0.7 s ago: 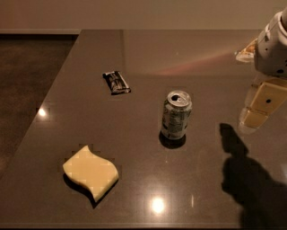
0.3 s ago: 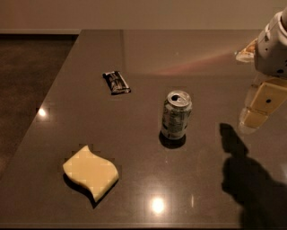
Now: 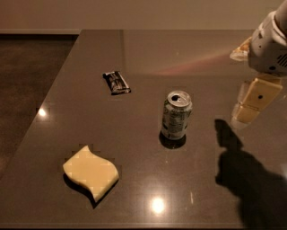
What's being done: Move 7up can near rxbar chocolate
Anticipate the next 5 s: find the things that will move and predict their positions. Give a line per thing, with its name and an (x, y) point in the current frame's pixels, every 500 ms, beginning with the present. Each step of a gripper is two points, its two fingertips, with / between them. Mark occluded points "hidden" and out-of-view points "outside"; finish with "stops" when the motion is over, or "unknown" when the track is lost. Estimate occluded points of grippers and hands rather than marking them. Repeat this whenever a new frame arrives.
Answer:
silver-green 7up can: (176, 115) (176, 115) (176, 115) (176, 115) (174, 114) (170, 108) (162, 94) (155, 86) (148, 79) (144, 77) (142, 77)
robot gripper: (237, 124)/(232, 56) (216, 123)/(212, 62) (198, 126)/(194, 69) (184, 126)/(181, 79) (174, 121)/(172, 87) (166, 110)/(164, 87) (157, 94)/(155, 75) (149, 86)/(149, 69) (142, 78)/(143, 62) (137, 77)/(139, 60) (136, 79)/(138, 61)

